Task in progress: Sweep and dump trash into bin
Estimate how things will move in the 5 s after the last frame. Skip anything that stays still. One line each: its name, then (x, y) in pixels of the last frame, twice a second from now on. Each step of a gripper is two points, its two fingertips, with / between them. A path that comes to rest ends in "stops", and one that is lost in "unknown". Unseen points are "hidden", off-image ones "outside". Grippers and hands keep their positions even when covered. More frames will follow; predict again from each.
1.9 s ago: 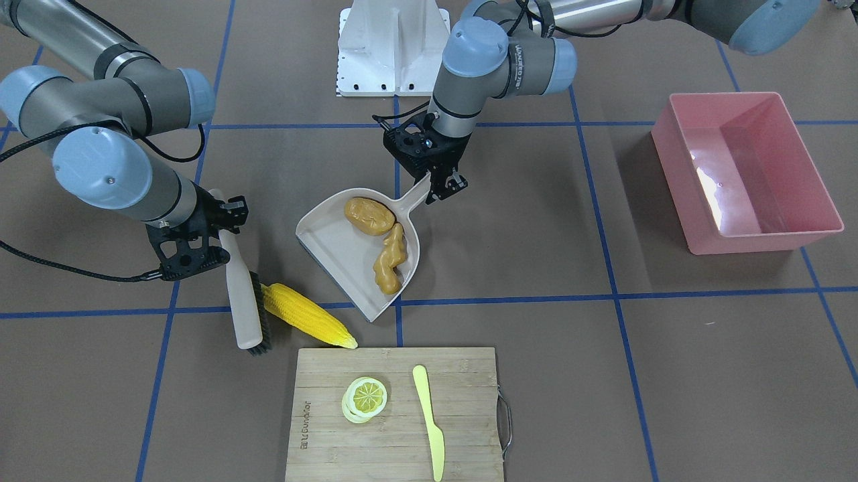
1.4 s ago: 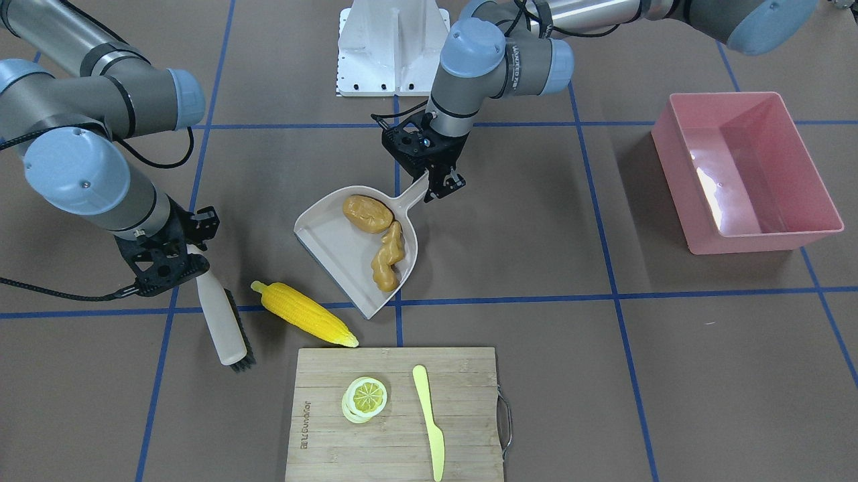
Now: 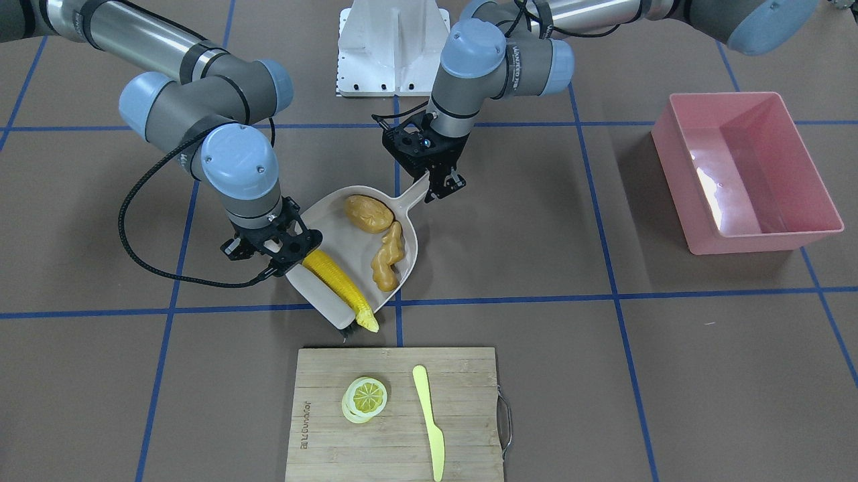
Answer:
white brush with black bristles: (316, 291) (310, 271) (304, 252) (298, 232) (183, 246) (67, 260) (54, 264) (42, 268) (30, 272) (36, 263) (43, 255)
white dustpan: (365, 242) (359, 236) (353, 229) (347, 223) (329, 210) (312, 198) (390, 184) (469, 170) (547, 156) (611, 130) (675, 103)
yellow corn cob: (338, 284) (340, 270) (341, 257) (343, 243) (325, 230) (308, 217) (390, 200) (473, 184) (555, 168) (622, 142) (689, 115)
brown potato: (367, 213) (361, 206) (355, 200) (349, 193) (335, 181) (322, 168) (396, 154) (469, 140) (543, 126) (603, 101) (663, 75)
tan ginger root: (389, 257) (383, 250) (377, 244) (372, 237) (356, 228) (341, 220) hidden hidden hidden hidden hidden
robot's left gripper: (428, 204)/(417, 192) (426, 202)/(416, 191) (419, 199)/(408, 187) (414, 191)/(404, 179) (407, 180)/(396, 166) (396, 179)/(386, 165) (438, 169)/(426, 155) (521, 147)/(508, 134) (609, 137)/(594, 125) (687, 112)/(670, 102) (726, 80)/(709, 70)
robot's right gripper: (281, 248)/(270, 257) (299, 223)/(288, 231) (290, 194)/(278, 202) (266, 184)/(253, 191) (229, 193)/(215, 200) (73, 210)/(52, 216) (42, 180)/(23, 182) (61, 214)/(45, 214) (62, 229)/(47, 230) (74, 213)/(59, 213) (77, 207)/(63, 207)

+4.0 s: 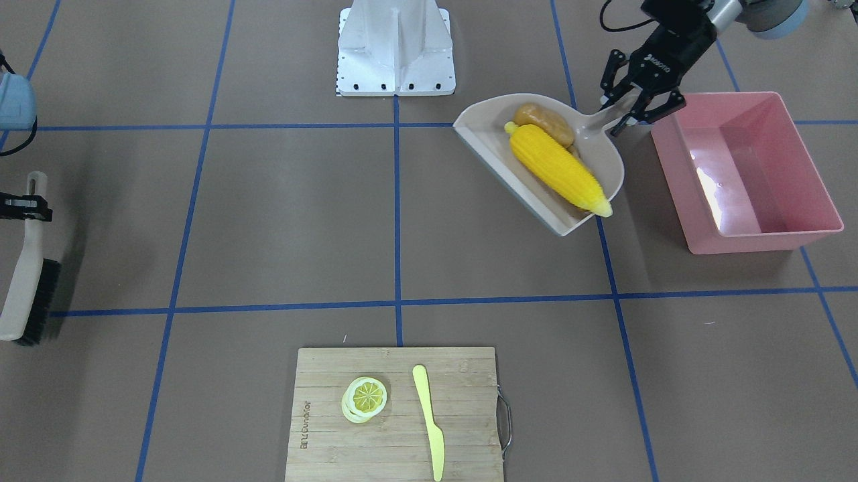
white brush with black bristles: (30, 272) (36, 263) (43, 254) (49, 248) (50, 249) (54, 252) (59, 251) stops
white dustpan: (548, 155) (612, 129) (676, 103) (729, 78) (743, 60) (737, 65) (731, 70) (725, 73) (722, 69) stops
yellow corn cob: (556, 167) (623, 141) (690, 115) (745, 90) (758, 73) (751, 80) (743, 86) (735, 93) (725, 118) (715, 143) (708, 159)
brown potato: (544, 126) (604, 100) (664, 75) (714, 49) (730, 30) (726, 37) (722, 44) (719, 52) (719, 83) (720, 114) (713, 143)
tan ginger root: hidden hidden hidden hidden hidden hidden hidden (746, 81) (744, 108) (741, 135) (737, 153)
robot's left gripper: (611, 137)/(596, 125) (688, 112)/(670, 102) (727, 80)/(709, 70) (763, 39)/(747, 30) (775, 19)/(760, 10) (770, 22)/(756, 13) (765, 23)/(751, 14) (758, 20)/(745, 11) (747, 9)/(735, 0) (743, 3)/outside (743, 1)/outside
robot's right gripper: (62, 229)/(48, 230) (74, 213)/(59, 213) (77, 207)/(63, 207) (80, 208)/(67, 208) (82, 209)/(68, 209) (86, 213)/(72, 213) (96, 212)/(60, 213) (94, 224)/(44, 226) outside outside outside

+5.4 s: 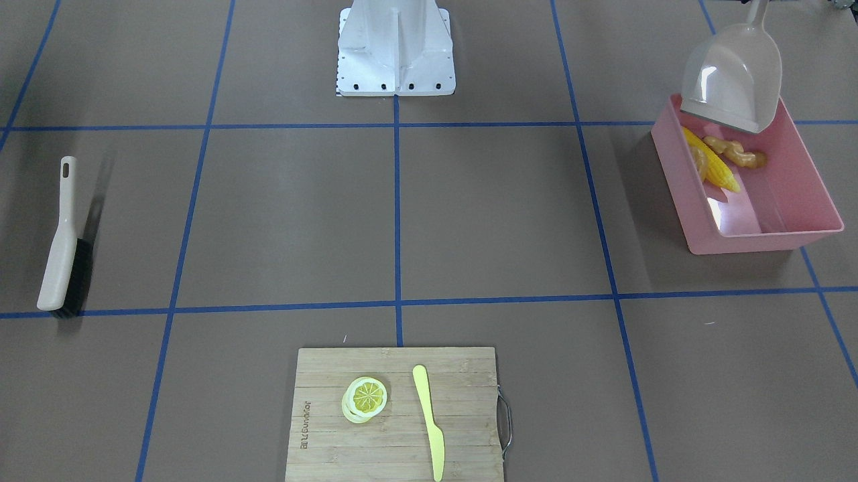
white dustpan: (732, 72) (743, 79) (755, 85) (776, 98) (798, 110) (803, 127) (773, 153) (707, 178) (637, 203) (567, 227) (536, 229)
robot's left gripper: (747, 4)/outside (752, 10)/(741, 5) (759, 16)/(748, 10) (775, 23)/(763, 16) (797, 29)/(786, 22) (810, 39)/(798, 33) (781, 58)/(766, 50) (736, 115)/(716, 102) (702, 180)/(686, 164) (649, 210)/(639, 194) (609, 220)/(603, 204)

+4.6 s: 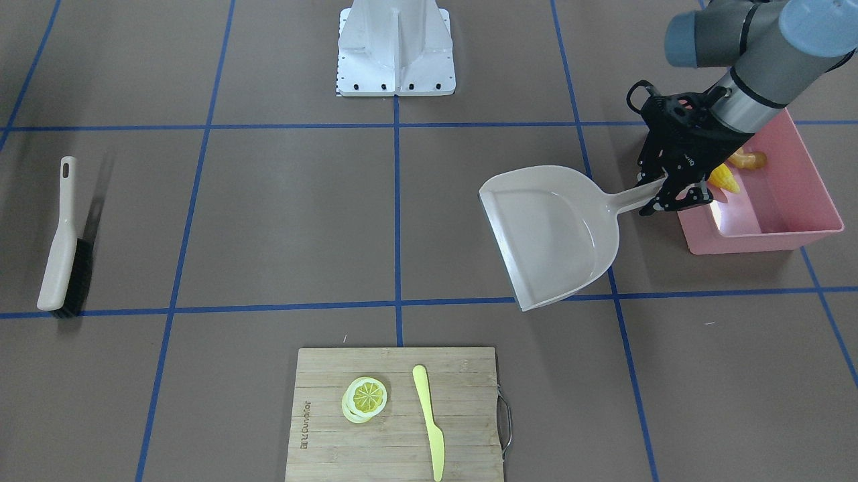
white dustpan: (559, 230) (533, 229) (508, 228) (509, 233) stops
robot's left gripper: (644, 213)/(635, 197) (605, 221)/(599, 205) (579, 224)/(575, 209) (581, 234)/(574, 210) (619, 229)/(596, 189) (678, 212)/(629, 179) (830, 200)/(765, 189) outside outside outside outside

